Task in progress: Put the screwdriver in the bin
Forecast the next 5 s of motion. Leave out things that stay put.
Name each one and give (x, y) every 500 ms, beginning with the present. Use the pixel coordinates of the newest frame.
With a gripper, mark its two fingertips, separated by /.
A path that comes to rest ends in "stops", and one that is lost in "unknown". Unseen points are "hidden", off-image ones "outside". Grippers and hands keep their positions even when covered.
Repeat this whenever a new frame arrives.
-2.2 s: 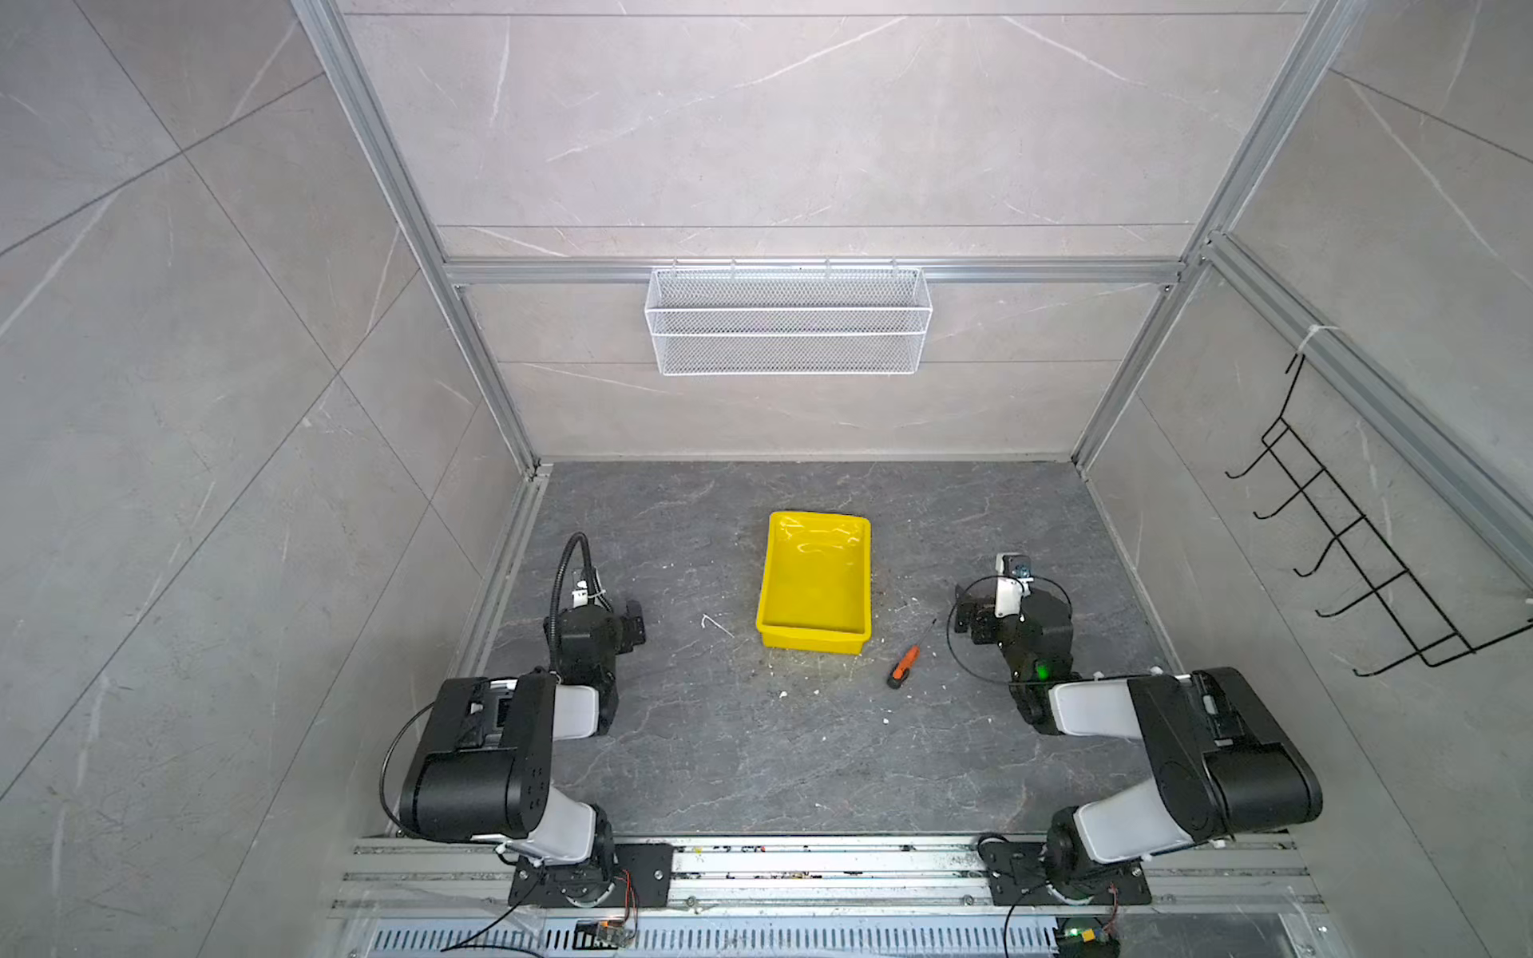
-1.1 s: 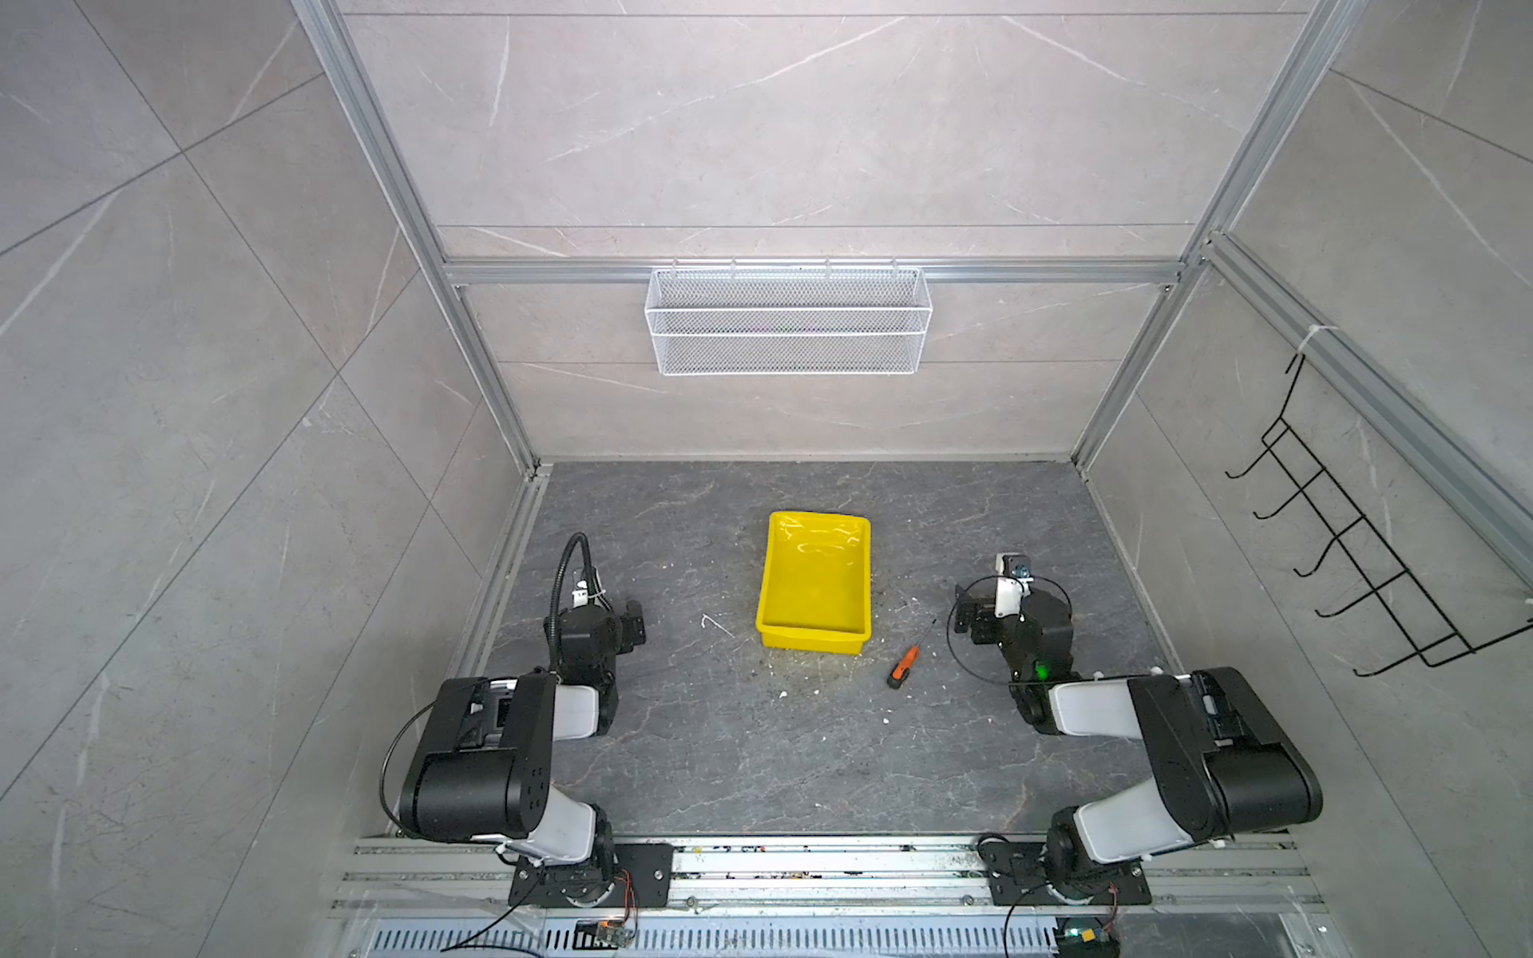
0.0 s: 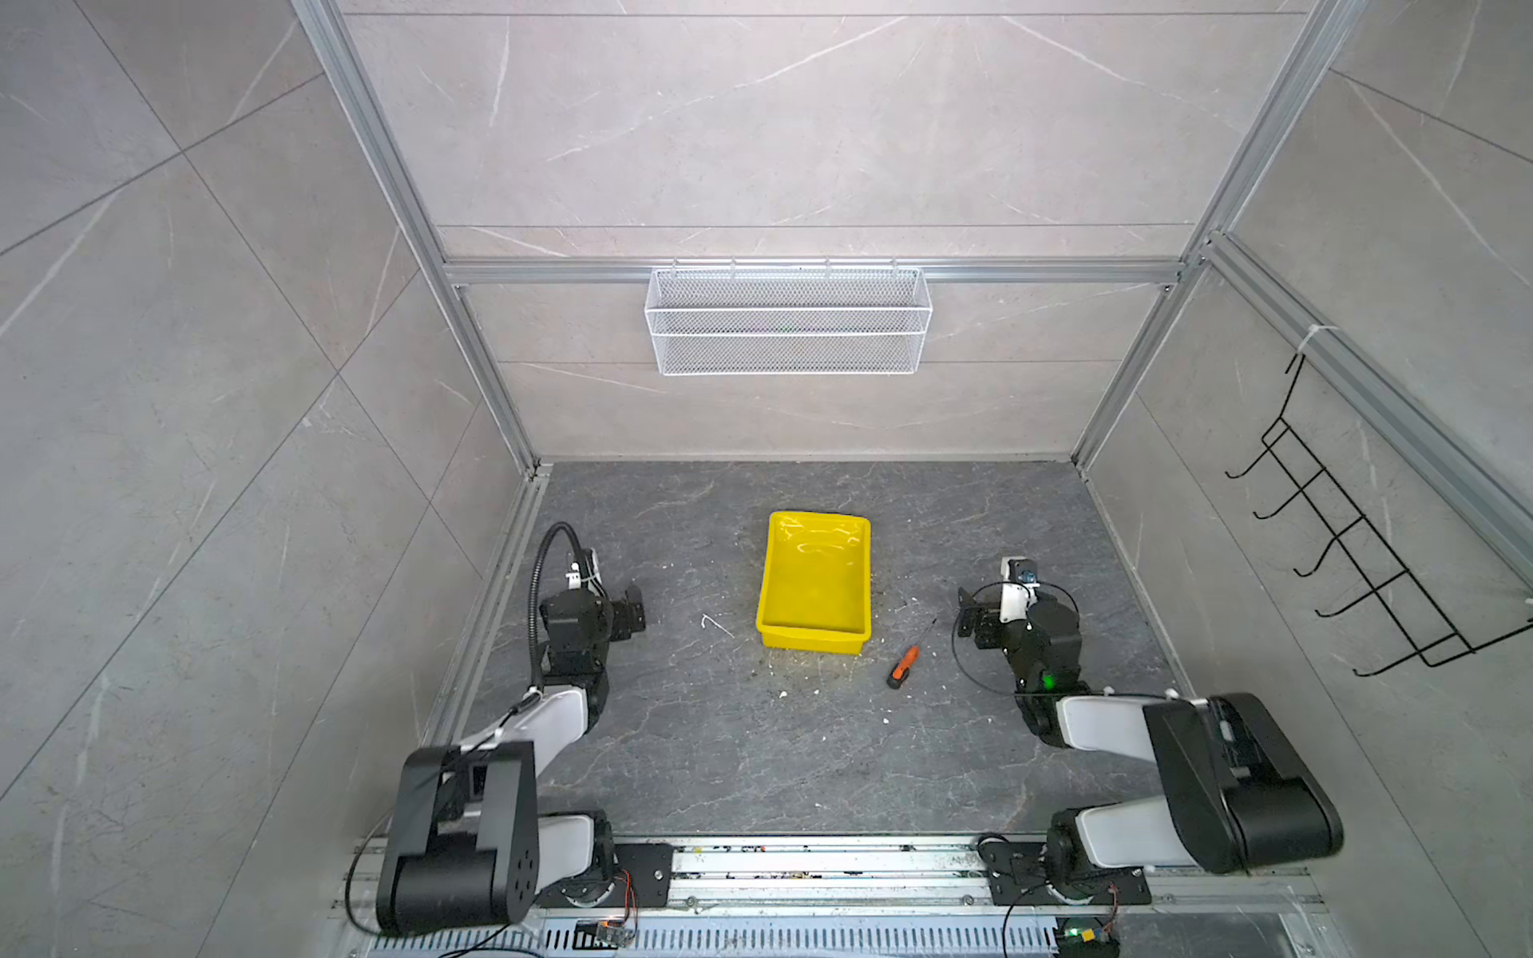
left gripper: (546, 596)/(632, 584) (577, 608)/(651, 596) (598, 639)/(654, 627) (599, 663)/(643, 650) (599, 680)/(638, 666) (602, 678)/(644, 664) (620, 676)/(665, 665) (670, 683)/(722, 679) (669, 669)/(719, 665) stops
right gripper: (963, 589)/(1049, 592) (1014, 592)/(1080, 595) (1033, 622)/(1083, 625) (1022, 652)/(1066, 653) (950, 666)/(983, 648) (905, 671)/(932, 647) (894, 664)/(922, 654) (897, 659)/(921, 666) (899, 659)/(918, 666) (913, 668)/(932, 674) (920, 661)/(939, 666)

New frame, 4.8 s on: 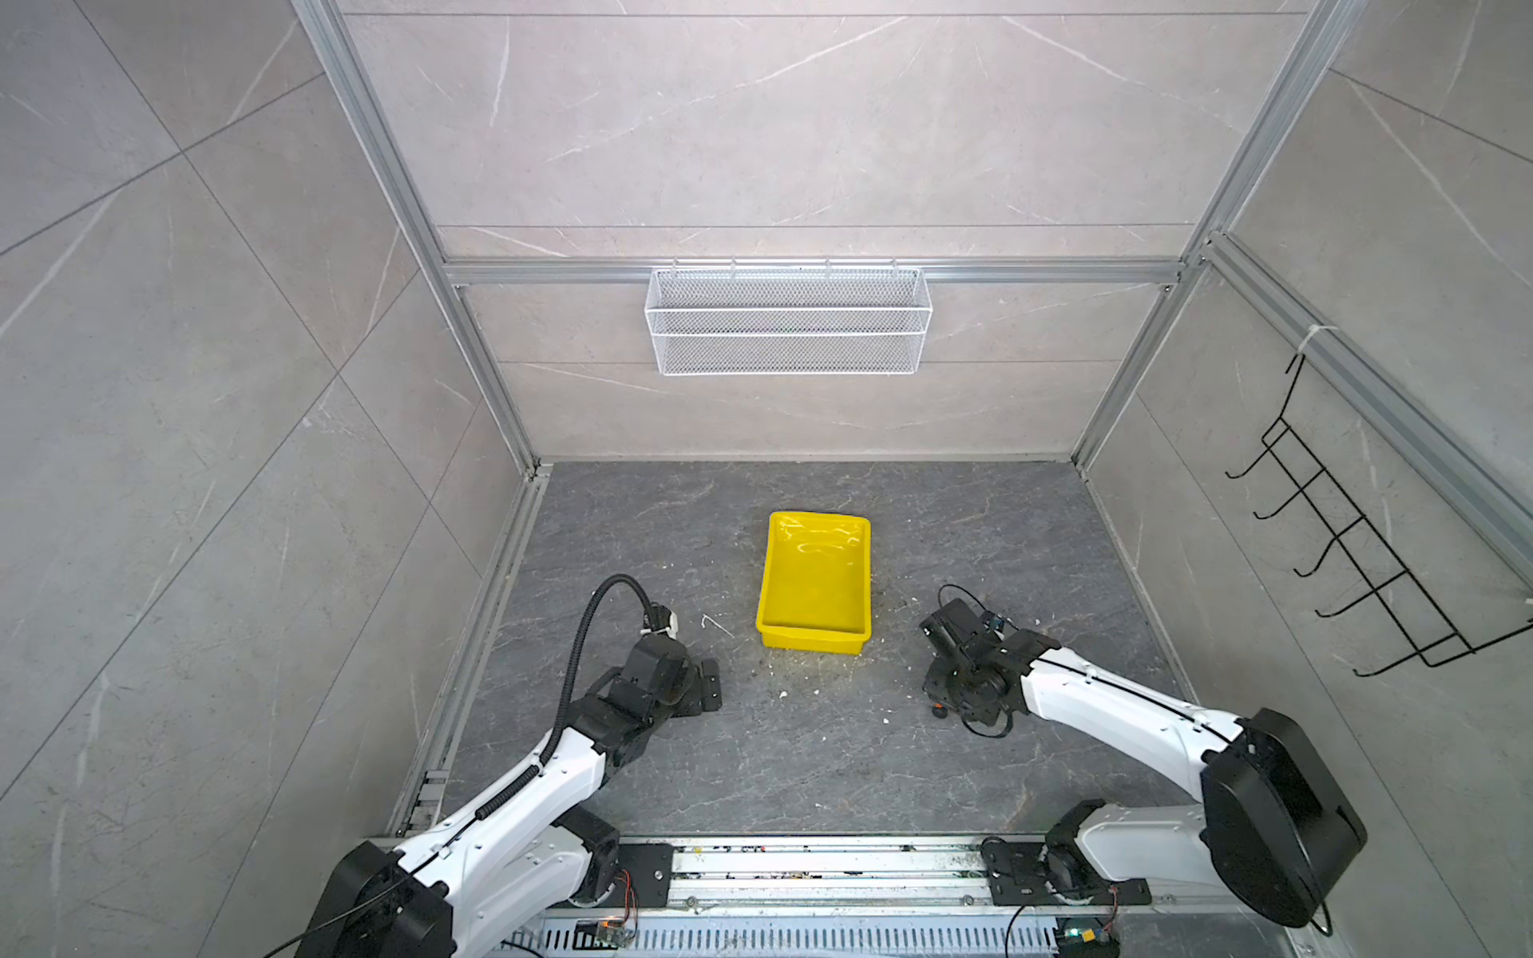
orange-handled screwdriver: (944, 683) (915, 627) hidden hidden hidden (802, 589) stops
right gripper: (932, 683)/(951, 687) (903, 630)/(922, 635) (823, 598)/(842, 603) (786, 592)/(805, 596) (785, 599)/(808, 604) (812, 596)/(855, 604) (889, 651)/(939, 656) (879, 623)/(968, 623) (956, 608)/(1037, 604) (965, 589)/(1049, 589) (967, 589)/(1051, 591)

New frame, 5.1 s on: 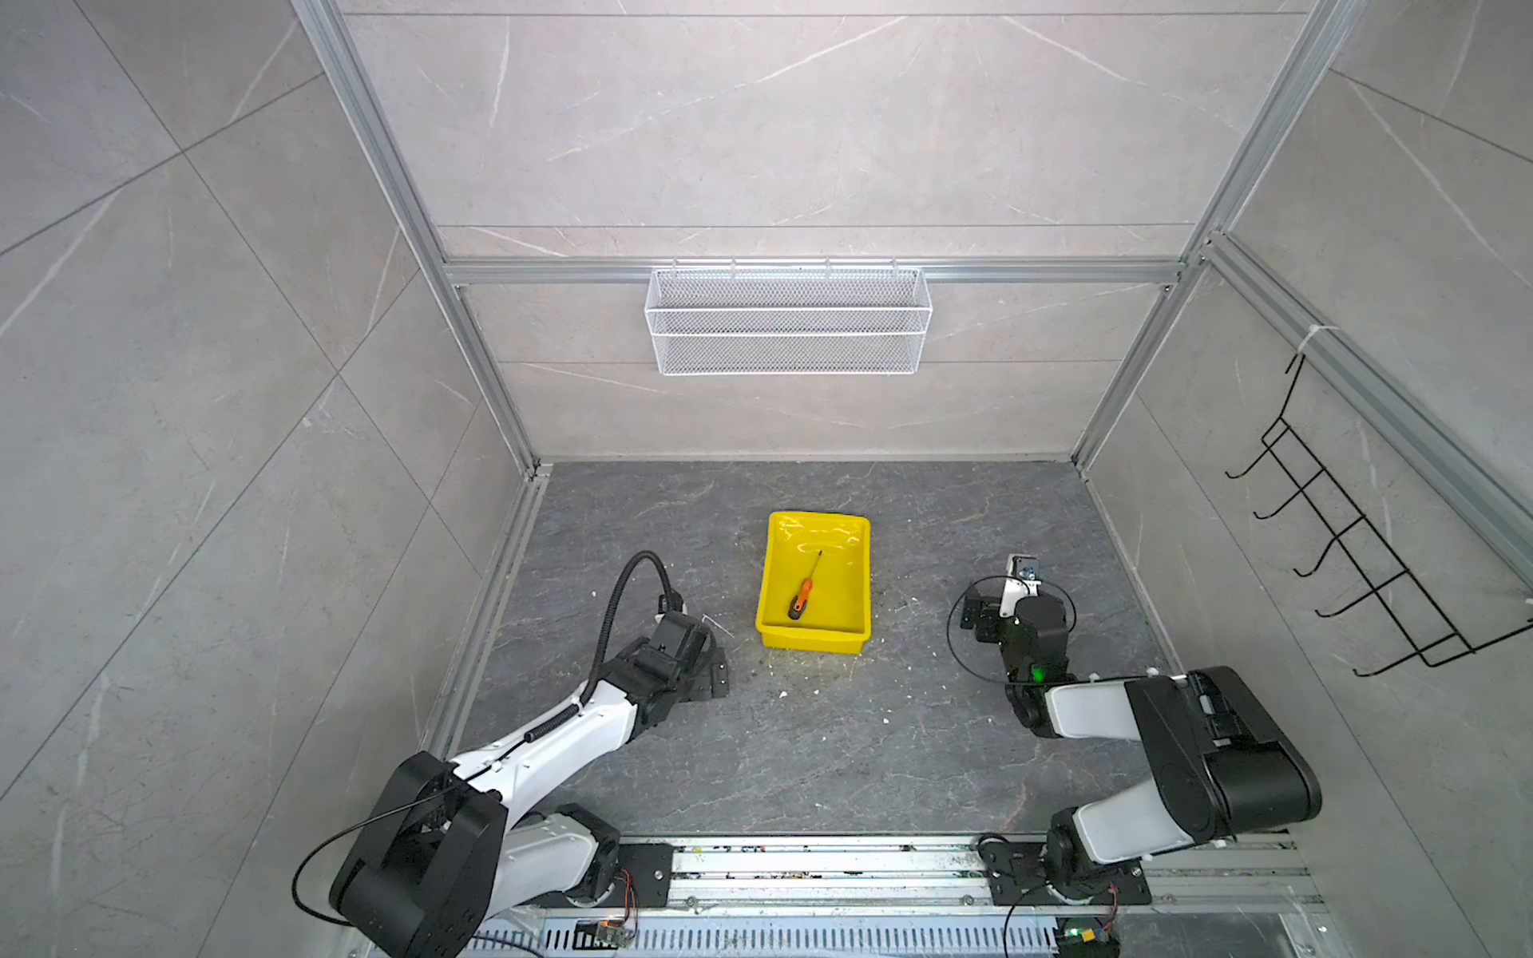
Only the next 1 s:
left gripper: (668, 663)/(723, 661) (640, 629)/(703, 625) (570, 620)/(659, 613)

